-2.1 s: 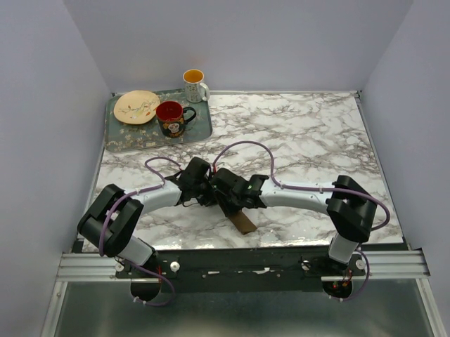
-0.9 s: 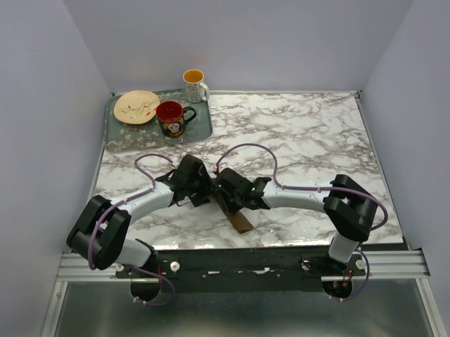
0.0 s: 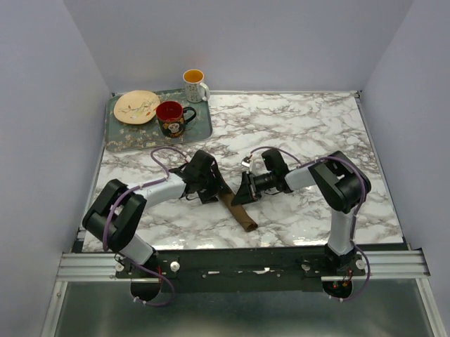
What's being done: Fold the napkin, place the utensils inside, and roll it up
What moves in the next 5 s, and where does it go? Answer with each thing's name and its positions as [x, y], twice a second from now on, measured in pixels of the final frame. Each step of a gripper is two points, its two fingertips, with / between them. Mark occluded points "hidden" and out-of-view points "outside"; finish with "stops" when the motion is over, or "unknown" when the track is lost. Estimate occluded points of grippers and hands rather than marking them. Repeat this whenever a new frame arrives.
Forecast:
robot's left gripper: [218, 199]/[230, 191] [221, 197]/[229, 192] [222, 197]/[229, 192] [222, 196]/[228, 192] [222, 196]/[228, 192] [219, 197]/[229, 190] [210, 191]/[223, 184] [209, 190]/[223, 185] [215, 193]/[227, 189] [226, 198]/[233, 197] [228, 199]/[235, 198]
robot's right gripper: [232, 204]/[234, 205] [235, 198]/[243, 197] [229, 211]/[242, 203] [231, 208]/[241, 202] [228, 213]/[240, 205] [234, 210]/[241, 205] [236, 204]/[241, 202] [235, 202]/[238, 202] [234, 204]/[237, 206] stops

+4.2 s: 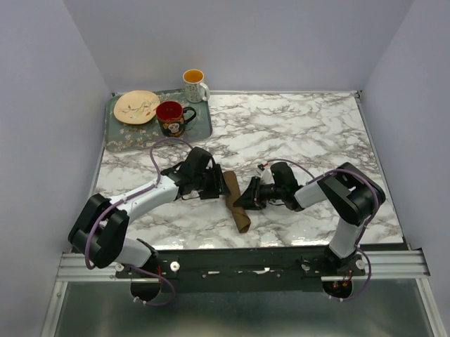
brown rolled napkin: [236, 201] [236, 202] [235, 202] [234, 203] [234, 203] [234, 203] [234, 203] [233, 203] [233, 203] [233, 200] [226, 190]
robot's left gripper: [220, 196]/[230, 193] [228, 199]/[234, 198] [229, 199]/[235, 198] [224, 196]/[235, 194] [232, 195]/[247, 194] [224, 198]/[243, 196] [225, 202]/[244, 199] [224, 203]/[243, 200] [224, 203]/[241, 201] [228, 201]/[238, 200] [226, 191]/[231, 192]
robot's right gripper: [234, 205]/[237, 207] [234, 204]/[237, 207] [236, 202]/[242, 206] [246, 201]/[255, 203] [258, 200]/[269, 202] [258, 201]/[271, 203] [259, 203]/[271, 204] [260, 204]/[273, 206] stops

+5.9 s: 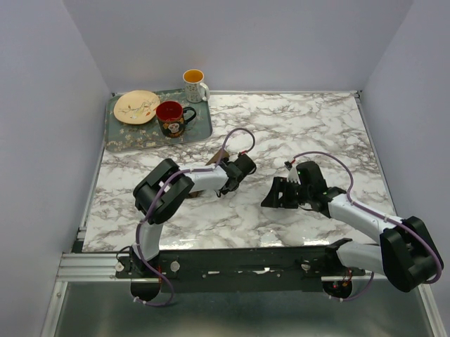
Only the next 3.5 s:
robot's left gripper: [204, 171]/[207, 176] [204, 165]/[212, 176] [208, 163]/[222, 176] [192, 149]/[196, 149] [197, 165]/[200, 164] [197, 168]/[200, 168] [193, 164]/[202, 163] [210, 144]/[225, 146]
robot's right gripper: [262, 203]/[274, 204] [262, 202]/[274, 203] [262, 203]/[274, 204] [260, 195]/[272, 195] [261, 196]/[273, 196] [261, 196]/[273, 197] [261, 196]/[273, 196] [274, 171]/[289, 171]

